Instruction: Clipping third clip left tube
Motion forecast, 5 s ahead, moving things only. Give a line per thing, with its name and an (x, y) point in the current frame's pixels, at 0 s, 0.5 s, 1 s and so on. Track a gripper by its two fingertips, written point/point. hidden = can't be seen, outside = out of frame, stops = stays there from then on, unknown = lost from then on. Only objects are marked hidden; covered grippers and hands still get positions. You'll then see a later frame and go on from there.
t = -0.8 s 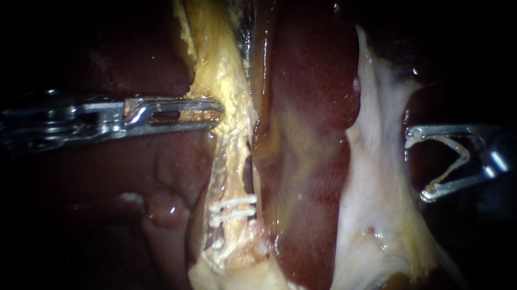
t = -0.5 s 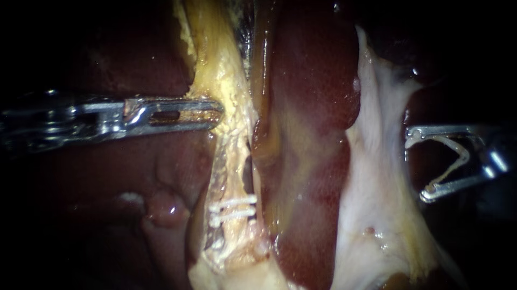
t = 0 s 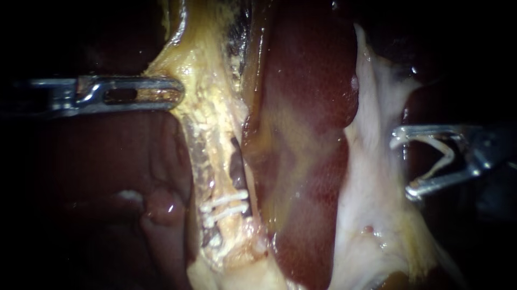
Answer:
white surgical clip: (424, 162) (351, 168) (255, 175) (246, 179) (238, 183) (235, 181) (232, 179) (228, 180) (223, 187) (205, 185) (193, 176)
yellowish gallbladder neck and duct: (208, 115) (202, 115) (200, 117) (199, 117) (199, 117) (198, 116) (198, 115) (196, 114) stops
left gripper: (183, 91)/(182, 97) (172, 91)/(170, 97) (166, 94)/(165, 101) (166, 94)/(164, 101) (166, 94)/(164, 101) (165, 93)/(163, 99) (164, 92)/(162, 98) stops
right gripper: (393, 134)/(407, 196) (317, 147)/(334, 198) (230, 160)/(234, 197) (223, 166)/(225, 201) (215, 171)/(216, 204) (214, 171)/(213, 202) (212, 170)/(209, 199) (207, 171)/(206, 200) (200, 178)/(201, 209) (177, 181)/(187, 204) (164, 174)/(171, 192)

